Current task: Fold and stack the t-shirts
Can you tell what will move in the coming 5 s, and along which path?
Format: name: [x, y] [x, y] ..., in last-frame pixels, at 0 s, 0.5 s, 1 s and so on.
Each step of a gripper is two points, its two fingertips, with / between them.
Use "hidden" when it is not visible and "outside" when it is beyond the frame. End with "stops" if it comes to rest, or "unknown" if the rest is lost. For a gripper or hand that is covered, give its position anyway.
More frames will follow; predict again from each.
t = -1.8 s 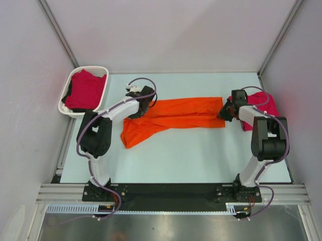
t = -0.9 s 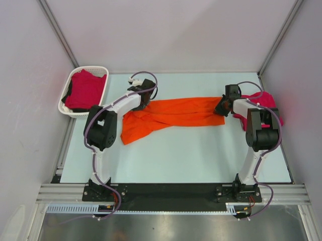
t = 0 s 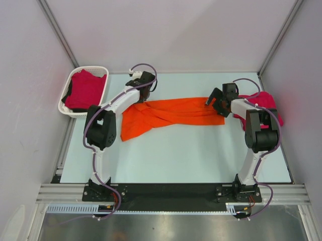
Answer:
robot's left gripper: [133, 101]/[133, 101] [129, 101]/[143, 100] [128, 99]/[128, 99] [134, 117]/[134, 117] [142, 103]/[142, 103] [144, 95]/[144, 95] [132, 102]/[146, 100] [125, 118]/[139, 117] [124, 128]/[138, 126] [131, 131]/[131, 131] [122, 131]/[122, 131]
robot's right gripper: [206, 105]/[218, 113] [207, 106]/[219, 114] [206, 109]/[219, 116] [206, 109]/[219, 116] [209, 108]/[222, 116] [209, 109]/[223, 116] [214, 106]/[228, 112] [207, 110]/[223, 114] [200, 122]/[215, 119] [215, 123]/[215, 123] [222, 125]/[222, 125]

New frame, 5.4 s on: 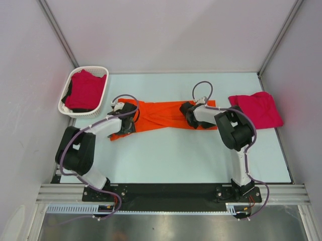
orange t-shirt: [162, 115] [162, 115] [162, 115] [162, 115] [162, 115] [162, 115] [162, 115] [162, 116] [163, 116] [168, 116] [170, 120]
robot's left gripper: [111, 135]/[127, 131] [112, 133]/[128, 127] [114, 140]/[130, 133] [114, 147]/[129, 140] [116, 149]/[131, 141] [123, 135]/[123, 135] [120, 139]/[120, 139] [118, 135]/[118, 135] [115, 129]/[115, 129] [119, 111]/[119, 111] [125, 103]/[125, 103]
robot's right gripper: [219, 123]/[219, 123] [207, 103]/[224, 102] [211, 99]/[225, 104] [204, 101]/[216, 106] [203, 102]/[215, 107] [203, 103]/[215, 107] [207, 105]/[210, 107] [211, 108]/[211, 108] [215, 114]/[215, 114] [218, 125]/[218, 125] [210, 143]/[210, 143]

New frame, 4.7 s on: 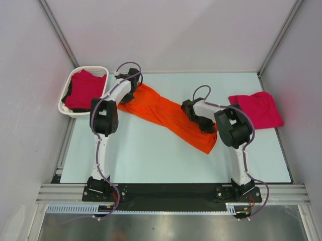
orange t-shirt: [170, 116] [170, 123] [171, 125] [171, 125] [171, 125] [171, 125] [171, 125] [171, 125] [171, 125] [180, 120] [190, 114]
robot's left gripper: [122, 104]/[122, 104] [126, 101]/[126, 101] [114, 107]/[128, 103] [109, 109]/[125, 105] [106, 123]/[122, 118] [107, 129]/[123, 125] [107, 131]/[123, 127] [107, 133]/[123, 129] [106, 134]/[123, 130] [109, 134]/[126, 131] [118, 133]/[135, 130]
robot's right gripper: [216, 132]/[216, 132] [208, 149]/[216, 143] [199, 144]/[213, 137] [193, 128]/[209, 122] [172, 92]/[185, 90] [166, 101]/[176, 101] [160, 98]/[168, 98] [151, 100]/[159, 98] [156, 103]/[156, 103] [185, 89]/[185, 89] [197, 88]/[208, 94]

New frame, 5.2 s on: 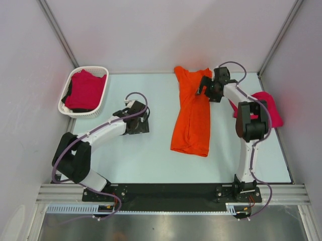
orange t-shirt: [193, 112] [193, 112] [193, 114] [193, 121] stops
robot's left gripper: [127, 132]/[144, 130] [166, 133]/[179, 131] [179, 143]/[179, 143] [176, 153]/[179, 153] [157, 152]/[172, 153] [158, 152]/[172, 153] [160, 150]/[175, 152] [167, 151]/[171, 151] [162, 146]/[162, 146] [167, 149]/[167, 149] [167, 148]/[167, 148]
robot's right gripper: [197, 94]/[210, 100] [210, 89]/[226, 93] [213, 95]/[230, 99] [209, 102]/[225, 106] [209, 127]/[221, 130] [206, 158]/[207, 158] [206, 164]/[208, 165] [208, 167]/[208, 167] [211, 165]/[211, 165] [213, 166]/[213, 166] [209, 170]/[219, 170]

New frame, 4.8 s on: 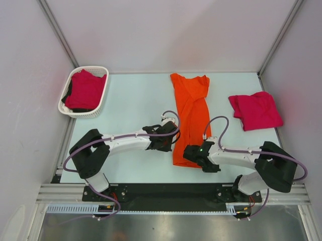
robot's left gripper: [167, 148]/[167, 148] [167, 147]/[167, 147] [162, 146]/[176, 148] [156, 138]/[171, 139] [126, 123]/[142, 118] [128, 125]/[144, 121] [128, 122]/[144, 119] [128, 124]/[144, 122] [129, 126]/[144, 123] [130, 125]/[145, 123] [141, 125]/[156, 124]
robot's right gripper: [214, 170]/[214, 170] [204, 165]/[223, 166] [192, 151]/[209, 151] [185, 150]/[195, 149] [191, 156]/[192, 156] [188, 155]/[197, 154] [193, 159]/[197, 158] [194, 159]/[194, 159] [196, 158]/[196, 158] [202, 166]/[202, 166] [195, 157]/[213, 157]

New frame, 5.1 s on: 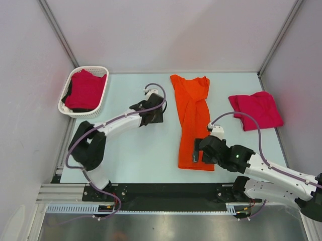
orange t-shirt: [195, 123] [195, 123] [195, 123] [195, 123] [195, 123] [195, 123] [195, 123] [195, 123] [195, 125] [197, 131] [197, 131]
robot's left gripper: [151, 119]/[159, 118] [173, 90]/[173, 90] [177, 104]/[177, 104] [174, 104]/[174, 104] [174, 105]/[174, 105] [177, 101]/[177, 101] [182, 102]/[182, 102] [172, 99]/[172, 99] [170, 99]/[170, 99] [163, 108]/[166, 107] [158, 119]/[166, 119]
robot's right gripper: [193, 155]/[210, 156] [191, 166]/[191, 166] [189, 165]/[189, 165] [189, 158]/[189, 158] [189, 161]/[189, 161] [187, 164]/[187, 164] [187, 164]/[187, 164] [188, 164]/[188, 164] [191, 168]/[191, 168] [193, 178]/[202, 176] [195, 133]/[213, 135]

